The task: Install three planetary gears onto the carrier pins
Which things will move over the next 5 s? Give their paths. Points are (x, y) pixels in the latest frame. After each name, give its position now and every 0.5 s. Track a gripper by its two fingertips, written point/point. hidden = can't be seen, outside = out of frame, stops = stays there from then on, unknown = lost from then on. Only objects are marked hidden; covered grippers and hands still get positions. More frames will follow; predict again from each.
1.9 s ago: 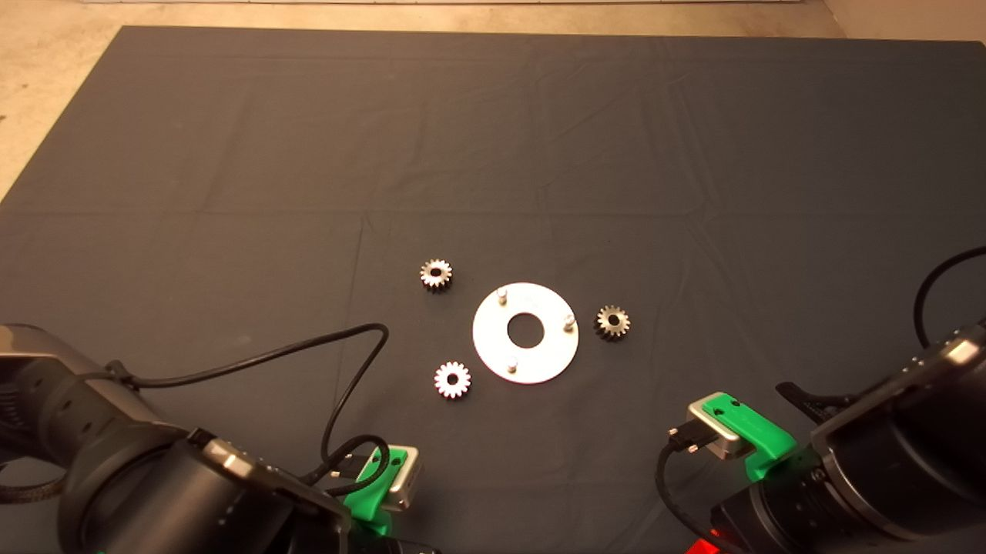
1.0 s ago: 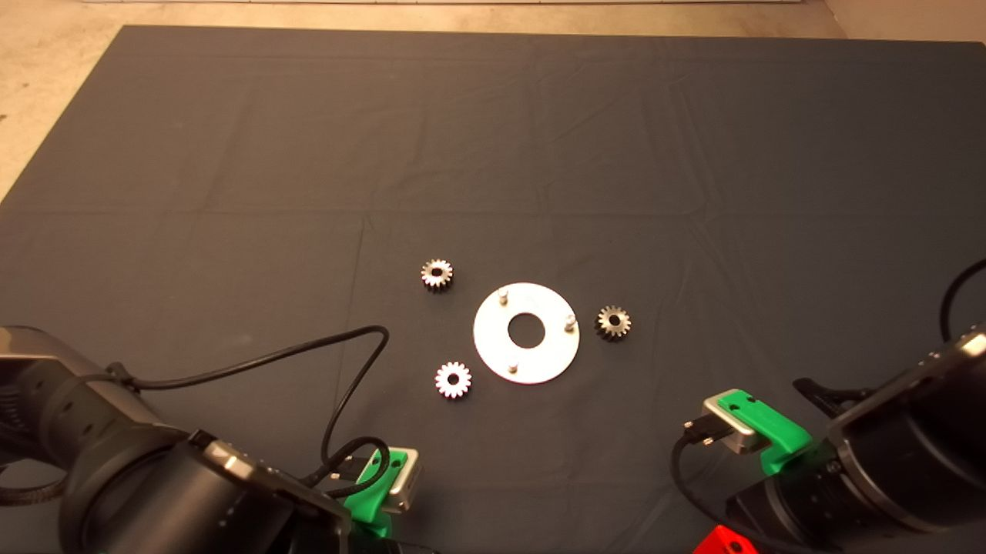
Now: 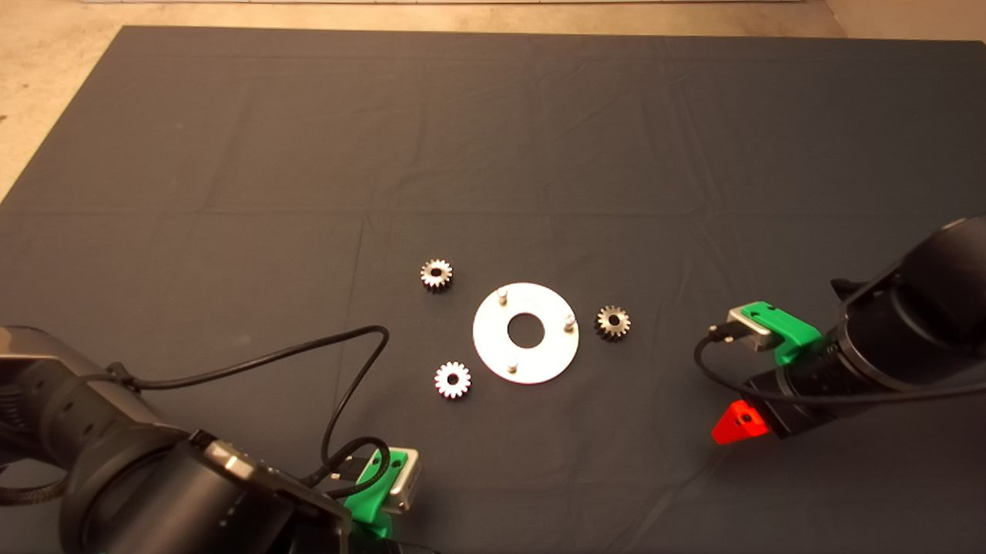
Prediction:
robot's right gripper: (727, 444)/(796, 418) (700, 402)/(767, 378) (661, 387)/(725, 360) (650, 370)/(714, 347) (615, 361)/(677, 342) (591, 353)/(649, 331) (599, 345)/(655, 322) (600, 337)/(652, 316) (603, 341)/(649, 320) (605, 346)/(643, 327) (606, 345)/(641, 327)

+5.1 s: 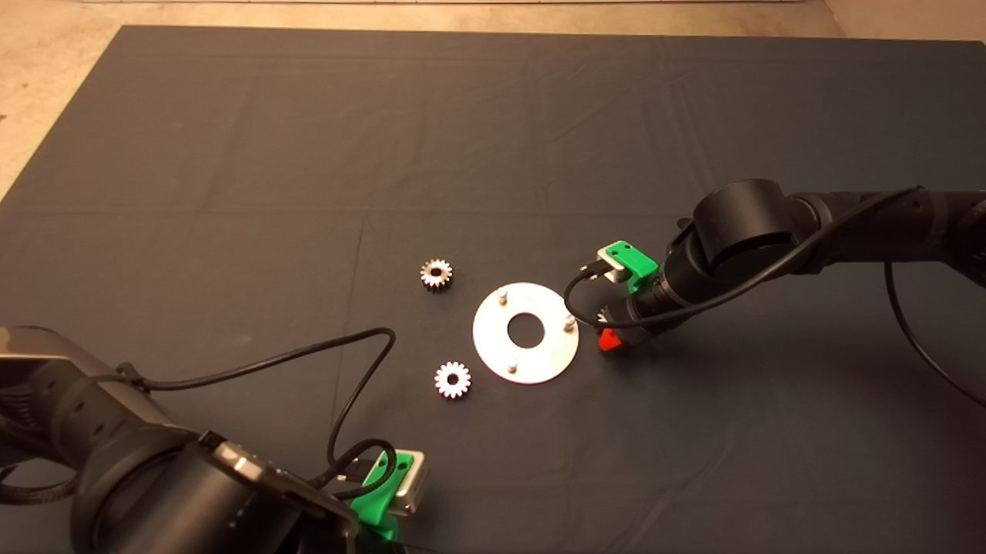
small metal gear: (613, 322) (613, 322) (613, 322) (613, 322) (613, 322) (613, 322) (611, 323) (606, 312) (592, 300) stops
robot's right gripper: (606, 343)/(641, 325) (604, 336)/(637, 319) (601, 338)/(630, 322) (599, 326)/(624, 311) (602, 337)/(623, 324) (603, 336)/(622, 324) (603, 337)/(621, 325) (600, 334)/(617, 322) (592, 309)/(609, 297) (584, 312)/(600, 299) (584, 314)/(600, 301)

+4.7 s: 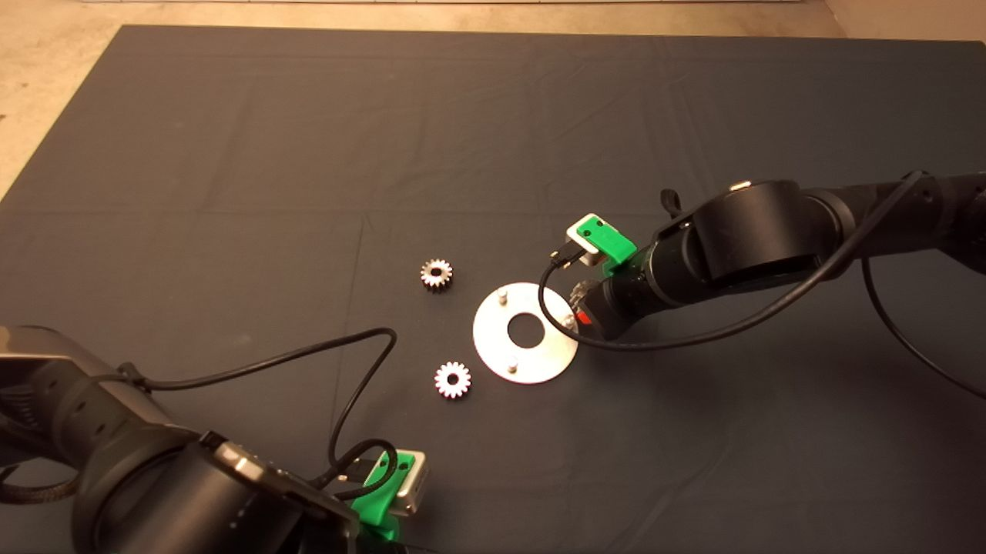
small metal gear: (587, 297) (584, 301) (578, 312) (572, 319) stops
robot's right gripper: (584, 312)/(600, 299) (581, 317)/(598, 303) (575, 325)/(591, 312) (569, 333)/(585, 320) (563, 329)/(580, 317) (563, 330)/(580, 317) (563, 330)/(580, 317) (562, 330)/(581, 315) (559, 331)/(585, 311) (592, 390)/(625, 358) (721, 474)/(756, 436)

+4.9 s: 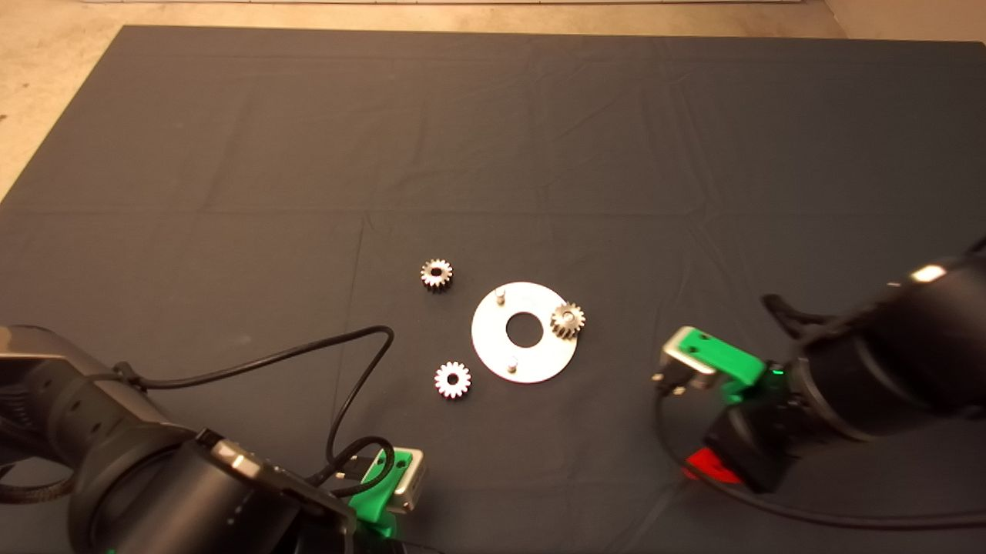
robot's left gripper: outside (376, 509)/(455, 538) (364, 489)/(440, 525) (374, 471)/(445, 518) (421, 424)/(490, 475) (439, 390)/(505, 439) (444, 367)/(507, 416) (450, 361)/(509, 413) (453, 372)/(510, 425) (455, 374)/(510, 428) (453, 363)/(506, 416)
robot's right gripper: (699, 471)/(733, 431) (773, 535)/(809, 496) outside outside outside outside outside outside outside outside outside

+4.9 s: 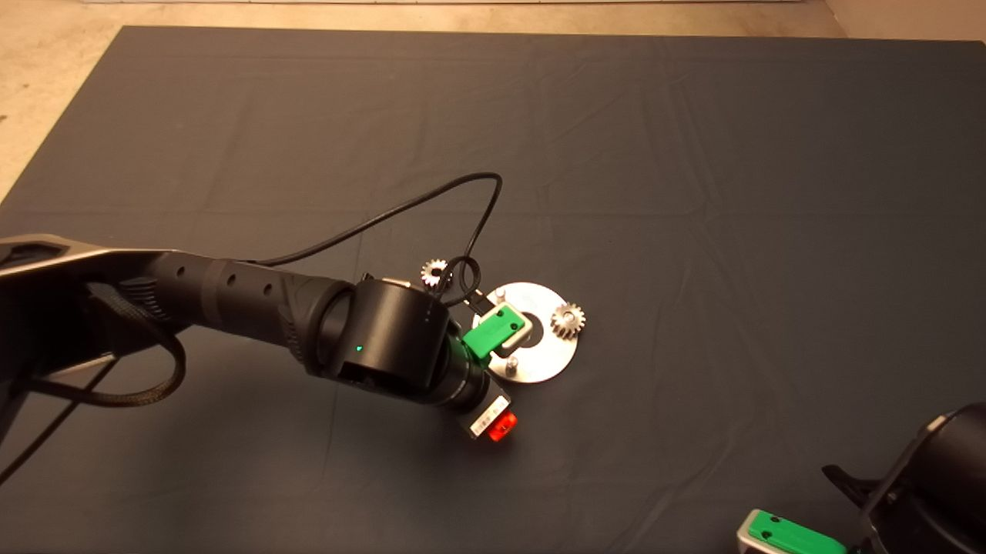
robot's left gripper: (453, 365)/(507, 418) (451, 351)/(501, 405) (452, 369)/(500, 425) (450, 372)/(493, 427) (450, 374)/(486, 422) (451, 374)/(481, 415) (452, 377)/(477, 411) (453, 376)/(472, 402) (454, 377)/(469, 398) (454, 377)/(468, 396) (449, 358)/(462, 375)

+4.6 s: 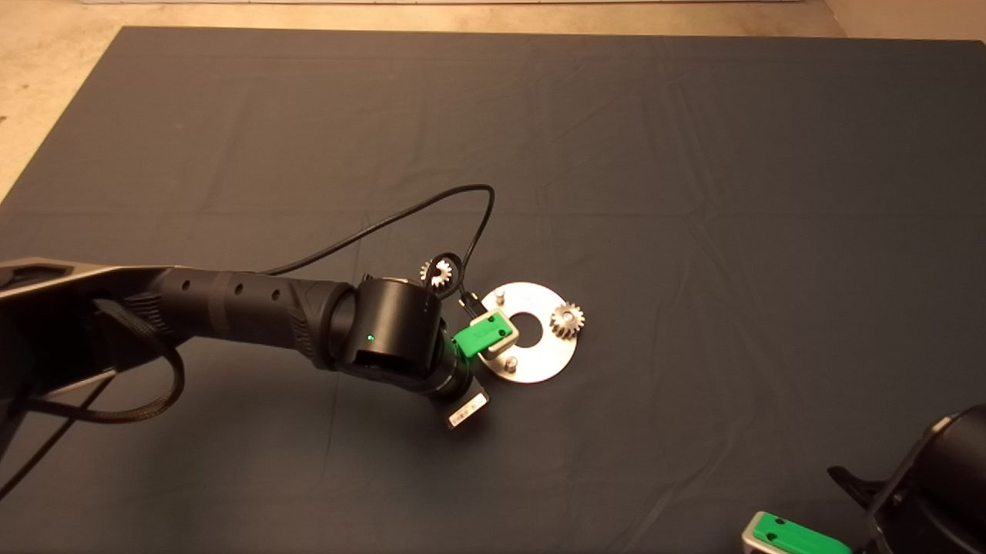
robot's left gripper: (454, 376)/(467, 394) (448, 356)/(461, 373) (443, 352)/(456, 368) (468, 338)/(481, 355) (495, 338)/(509, 355) (512, 342)/(527, 359) (515, 344)/(529, 361) (518, 338)/(532, 355) (519, 341)/(534, 358) (521, 351)/(535, 367) (521, 355)/(535, 372)

